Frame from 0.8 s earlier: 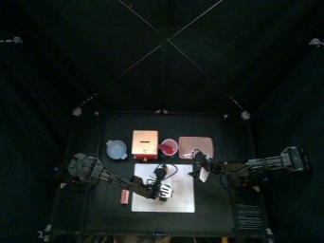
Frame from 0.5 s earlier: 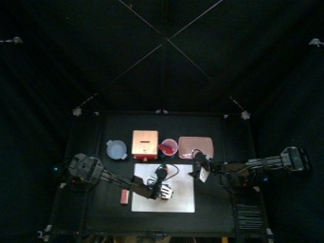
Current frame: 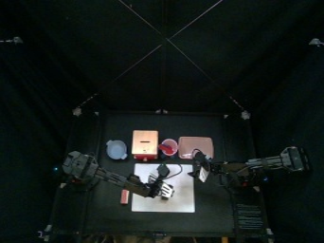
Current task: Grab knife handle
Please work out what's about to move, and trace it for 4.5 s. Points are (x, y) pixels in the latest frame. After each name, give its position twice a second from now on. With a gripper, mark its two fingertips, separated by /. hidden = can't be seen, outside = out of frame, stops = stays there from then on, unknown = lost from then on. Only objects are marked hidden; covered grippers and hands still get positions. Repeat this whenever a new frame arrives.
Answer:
robot's left gripper: (164, 184)/(173, 190) (159, 175)/(167, 183) (146, 160)/(153, 168) (143, 153)/(149, 161) (135, 150)/(141, 158) (133, 149)/(138, 157) stops
robot's right gripper: (188, 175)/(191, 165) (185, 171)/(189, 161) (180, 160)/(185, 151) (170, 155)/(177, 147) (158, 151)/(166, 144) (154, 149)/(163, 142) (157, 144)/(166, 138) (160, 146)/(169, 139) (160, 147)/(170, 141) (163, 147)/(168, 143)

